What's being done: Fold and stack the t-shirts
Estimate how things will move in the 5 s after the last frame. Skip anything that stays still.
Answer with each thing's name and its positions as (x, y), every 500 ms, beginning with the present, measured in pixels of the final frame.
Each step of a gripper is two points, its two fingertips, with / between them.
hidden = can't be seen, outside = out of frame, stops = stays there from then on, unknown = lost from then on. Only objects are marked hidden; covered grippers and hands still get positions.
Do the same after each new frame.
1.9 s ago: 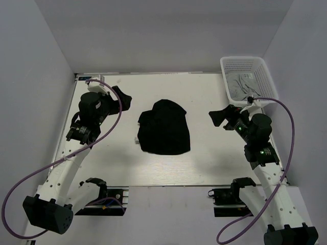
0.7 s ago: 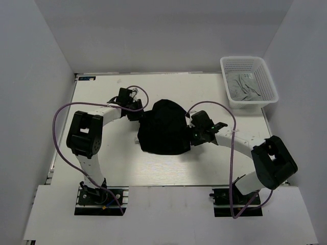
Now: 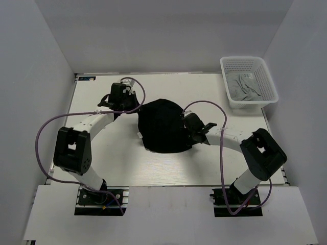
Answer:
black t-shirt: (164, 127) (172, 113) (166, 101) (163, 124) (163, 133) (157, 137) (157, 137) (156, 135) (159, 130) (164, 127) (161, 127)
robot's left gripper: (142, 109)/(142, 109) (126, 89)/(126, 89) (101, 58)/(101, 58) (75, 67)/(75, 67) (129, 59)/(129, 59) (120, 87)/(135, 82) (132, 98)/(146, 95) (124, 109)/(138, 105) (111, 126)/(126, 120) (116, 130)/(131, 123) (130, 108)/(144, 102)
robot's right gripper: (188, 141)/(188, 141) (218, 99)/(218, 99) (256, 72)/(256, 72) (284, 70)/(284, 70) (211, 59)/(211, 59) (191, 84)/(207, 83) (177, 144)/(190, 141) (177, 145)/(190, 144) (185, 114)/(197, 115) (189, 104)/(202, 104) (195, 141)/(208, 142)

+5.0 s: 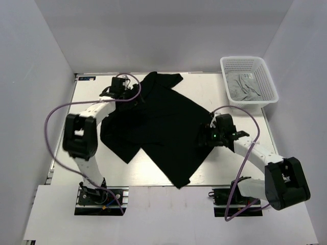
robot's left gripper: (130, 108)/(144, 102) (127, 115)/(141, 109) (119, 133)/(134, 125) (148, 102)/(163, 99) (176, 106)/(190, 110) (178, 102)/(191, 107) (176, 100)/(190, 104) stops
robot's right gripper: (195, 141)/(208, 142) (192, 129)/(205, 132) (198, 106)/(212, 109) (197, 120)/(211, 122) (192, 133)/(206, 133) (187, 146)/(200, 145) (189, 169)/(201, 168) (183, 148)/(197, 146) (177, 132)/(190, 126) (180, 152)/(192, 147) (186, 179)/(197, 177)

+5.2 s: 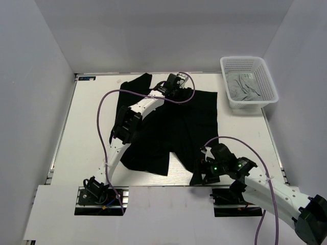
black t-shirt: (164, 128) (164, 127) (164, 127) (164, 123) (164, 116) (164, 116) (163, 119) (162, 121) stops
robot's left gripper: (174, 99)/(187, 104) (168, 102)/(182, 107) (131, 117)/(149, 116) (125, 125)/(140, 123) (127, 115)/(142, 114) (152, 131)/(166, 132) (159, 149)/(172, 152) (129, 176)/(146, 174) (123, 152)/(142, 148) (124, 126)/(141, 123) (102, 130)/(118, 126)
robot's right gripper: (190, 183)/(202, 182) (191, 151)/(206, 152) (192, 131)/(208, 132) (194, 121)/(207, 125) (192, 113)/(206, 114) (194, 126)/(208, 125) (196, 130)/(211, 131) (198, 129)/(213, 131) (197, 129)/(212, 130) (196, 132)/(210, 133) (198, 131)/(213, 133)

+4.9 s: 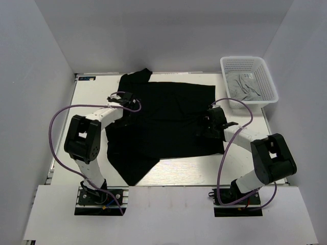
black t-shirt: (160, 122) (159, 122) (158, 122) (158, 122) (158, 122) (156, 121) (156, 121) (156, 120) (155, 117) (155, 113) (155, 113)
robot's left gripper: (106, 130)/(122, 126) (89, 133)/(103, 126) (87, 130)/(99, 120) (119, 96)/(133, 93) (122, 101)/(136, 99) (96, 103)/(111, 99) (94, 101)/(108, 95) (110, 98)/(122, 92) (112, 89)/(125, 85) (113, 79)/(125, 75) (104, 81)/(118, 76)
robot's right gripper: (198, 132)/(212, 134) (200, 131)/(215, 133) (200, 131)/(215, 133) (199, 132)/(214, 133) (200, 130)/(214, 132) (203, 127)/(218, 130) (202, 127)/(216, 129) (195, 108)/(208, 109) (192, 97)/(205, 98) (195, 101)/(208, 103) (195, 116)/(209, 117)

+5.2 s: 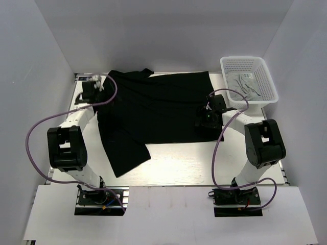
robot's left gripper: (108, 106)/(121, 99) (104, 122)/(117, 113) (93, 125)/(104, 114) (95, 123)/(106, 112) (95, 120)/(105, 109) (90, 128)/(101, 116) (114, 135)/(127, 125) (110, 176)/(125, 165) (114, 177)/(127, 168) (123, 170)/(123, 170) (123, 162)/(123, 162)
robot's right gripper: (195, 125)/(209, 126) (195, 123)/(209, 125) (199, 120)/(212, 124) (201, 120)/(214, 124) (201, 120)/(214, 125) (200, 126)/(214, 129) (204, 126)/(218, 129) (206, 124)/(220, 128) (208, 123)/(222, 128) (210, 123)/(224, 128) (213, 133)/(227, 141)

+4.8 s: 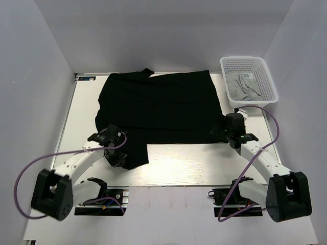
black t-shirt: (154, 113) (154, 113) (155, 114) (156, 118) (158, 117) (161, 111) (161, 106) (161, 104) (161, 104) (159, 104) (156, 113)
robot's left gripper: (123, 165)/(123, 165) (123, 164)/(123, 164) (120, 164)/(120, 164) (121, 167)/(121, 167) (129, 154)/(129, 154) (127, 113)/(127, 113) (126, 95)/(126, 95) (117, 88)/(129, 83) (113, 98)/(127, 91) (111, 115)/(124, 107) (108, 139)/(120, 128)
robot's right gripper: (213, 129)/(227, 136) (214, 135)/(227, 143) (217, 136)/(223, 140) (219, 148)/(219, 148) (218, 150)/(218, 150) (219, 133)/(219, 133) (218, 118)/(218, 118) (213, 104)/(222, 108) (203, 107)/(217, 112) (201, 118)/(215, 123) (209, 138)/(222, 145)

